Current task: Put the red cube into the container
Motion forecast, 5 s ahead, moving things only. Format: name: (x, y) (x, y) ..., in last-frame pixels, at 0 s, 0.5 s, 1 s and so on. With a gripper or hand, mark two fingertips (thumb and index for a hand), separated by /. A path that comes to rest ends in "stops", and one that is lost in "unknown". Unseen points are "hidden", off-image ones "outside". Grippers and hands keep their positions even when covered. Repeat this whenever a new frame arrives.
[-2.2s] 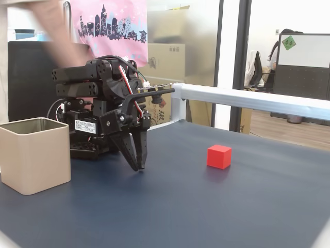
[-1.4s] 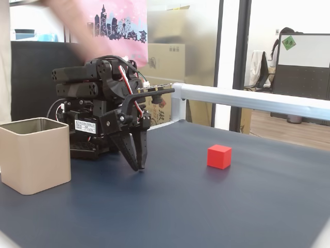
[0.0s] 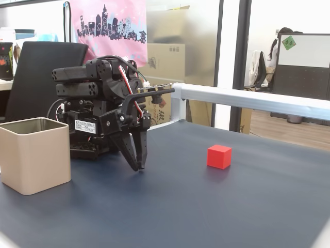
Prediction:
black robot gripper: (136, 170)/(142, 168) (136, 170)/(142, 168) (136, 170)/(143, 168) (148, 162)/(154, 160) (166, 147)/(172, 145) (188, 127)/(195, 125) (194, 134)/(213, 127) (202, 145)/(226, 127) (207, 157)/(230, 137) (213, 163)/(234, 143) (213, 163)/(230, 150)
human hand on the left: outside outside outside outside outside (300, 62)/(297, 65) (274, 45)/(270, 53) outside outside outside outside
human hand on the right: outside outside outside outside outside (323, 67)/(324, 70) (305, 61)/(304, 65) (298, 61)/(297, 66) (292, 61)/(292, 66) (287, 60)/(287, 65) (285, 59)/(285, 64)

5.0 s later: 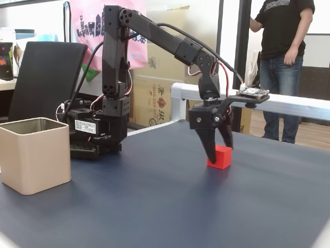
red cube: (219, 157) (216, 157) (205, 148) (162, 126) (100, 110) (62, 101) (37, 96) (32, 96) (28, 96) hidden hidden
black robot gripper: (213, 163)/(230, 150) (211, 163)/(222, 154) (199, 155)/(213, 145) (149, 133)/(176, 125) (82, 116)/(116, 113) (47, 106)/(77, 109) (24, 100)/(51, 106) (19, 98)/(46, 107) (15, 97)/(48, 105) (15, 98)/(63, 103) (14, 98)/(77, 100)
human hand on the left: outside outside outside outside outside outside outside (259, 30)/(255, 36) (263, 64)/(259, 70) (254, 68)/(251, 73) (245, 71)/(242, 76)
human hand on the right: (285, 59)/(285, 64) (285, 60)/(285, 64) (286, 60)/(285, 65) (285, 60)/(285, 65) (287, 61)/(287, 66) (297, 64)/(296, 69) (312, 68)/(312, 73) (322, 75)/(324, 80) (313, 78)/(315, 83) (303, 75)/(304, 80) (293, 71)/(294, 76)

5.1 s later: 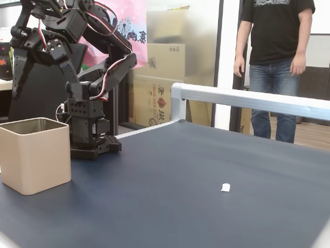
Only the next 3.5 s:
black robot gripper: (14, 98)/(80, 100) (65, 95)/(90, 95) (144, 116)/(154, 113) (163, 147)/(169, 145) (147, 168)/(152, 166) (136, 170)/(142, 168) stops

